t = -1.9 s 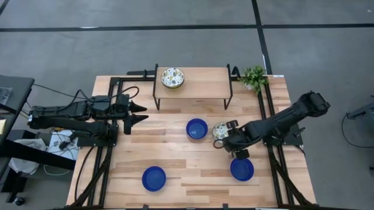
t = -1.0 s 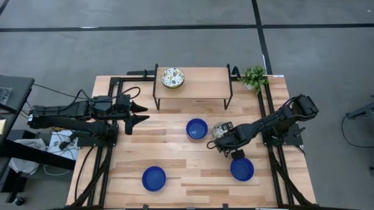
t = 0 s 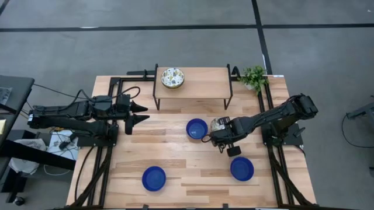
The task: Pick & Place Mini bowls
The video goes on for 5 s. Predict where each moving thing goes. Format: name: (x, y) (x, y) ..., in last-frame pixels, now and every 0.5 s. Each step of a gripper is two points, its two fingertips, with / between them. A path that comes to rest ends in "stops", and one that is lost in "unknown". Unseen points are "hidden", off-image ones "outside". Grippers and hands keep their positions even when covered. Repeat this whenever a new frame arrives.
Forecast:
yellow bowl with floral interior: (220, 127) (209, 130) (197, 133) (188, 125) (186, 99) (182, 78) (177, 71) (173, 70) (172, 73) stops
robot's right gripper: (224, 138)/(224, 138) (214, 134)/(214, 134) (203, 143)/(203, 143) (204, 138)/(204, 138) (189, 107)/(189, 107) (186, 89)/(186, 89) (179, 79)/(179, 79) (177, 82)/(177, 82) stops

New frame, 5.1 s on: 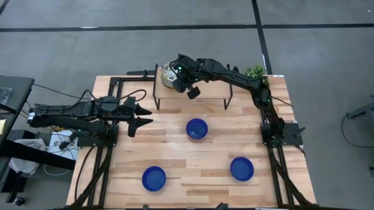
robot's right gripper: (178, 82)/(177, 82) (178, 83)/(177, 81) (176, 82)/(174, 78) (177, 81)/(175, 75) (178, 80)/(176, 74) (181, 75)/(181, 69) (179, 76)/(179, 71) (181, 75)/(181, 70) (180, 72)/(181, 67) (204, 100)/(204, 95) (220, 128)/(219, 123)

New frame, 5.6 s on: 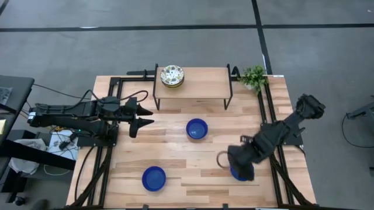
blue bowl: (242, 169) (242, 169) (242, 169) (241, 168) (237, 166) (230, 160) (215, 149) (203, 136) (210, 112) (210, 91) (207, 81)
robot's left gripper: (154, 114)/(154, 121) (156, 115)/(156, 122) (156, 115)/(156, 122) (156, 115)/(157, 121) (156, 114)/(157, 121) (156, 116)/(156, 123) (156, 122)/(154, 130) (155, 127)/(152, 134) (155, 127)/(152, 134) (156, 127)/(153, 134) (158, 128)/(156, 135)
robot's right gripper: (241, 166)/(241, 161) (249, 185)/(248, 179) (245, 186)/(243, 180) (242, 184)/(241, 179) (239, 179)/(239, 179) (234, 174)/(234, 174) (212, 159)/(212, 159) (204, 154)/(204, 154) (211, 123)/(211, 123) (212, 99)/(212, 99) (210, 87)/(210, 87)

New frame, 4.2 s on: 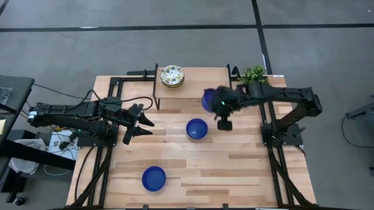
blue bowl: (212, 100) (209, 85) (206, 79) stops
robot's right gripper: (213, 112)/(213, 112) (211, 91)/(211, 91) (210, 86)/(210, 86) (207, 87)/(207, 87) (208, 89)/(208, 89) (208, 91)/(207, 88) (204, 85)/(204, 79) (201, 108)/(199, 101) (202, 133)/(198, 126) (200, 144)/(196, 138) (203, 143)/(199, 137)

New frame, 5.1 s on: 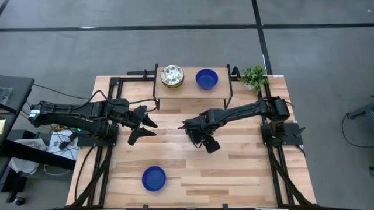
blue bowl: hidden hidden hidden hidden hidden hidden hidden (198, 105) (204, 82) (206, 69) (206, 71)
robot's right gripper: (203, 143)/(200, 137) (203, 142)/(200, 136) (203, 141)/(200, 135) (201, 140)/(200, 138) (199, 139)/(199, 139) (195, 146)/(195, 146) (196, 146)/(196, 146) (205, 120)/(205, 120) (205, 89)/(205, 89) (206, 75)/(206, 75) (205, 81)/(205, 81)

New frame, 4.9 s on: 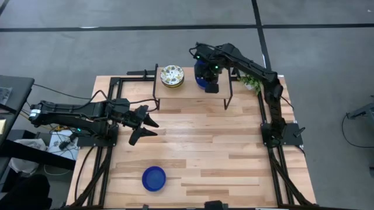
blue bowl: (206, 70) (205, 73) (206, 77) (206, 78) (206, 78) (206, 78) hidden (206, 78) stops
robot's right gripper: (205, 81)/(205, 81) (206, 84)/(206, 84) (206, 85)/(206, 85) (205, 85)/(205, 84) (206, 86)/(206, 83) (203, 86)/(204, 82) (198, 110)/(197, 107) (219, 97)/(218, 92) (232, 100)/(233, 95) (225, 115)/(226, 111) (230, 123)/(230, 119)

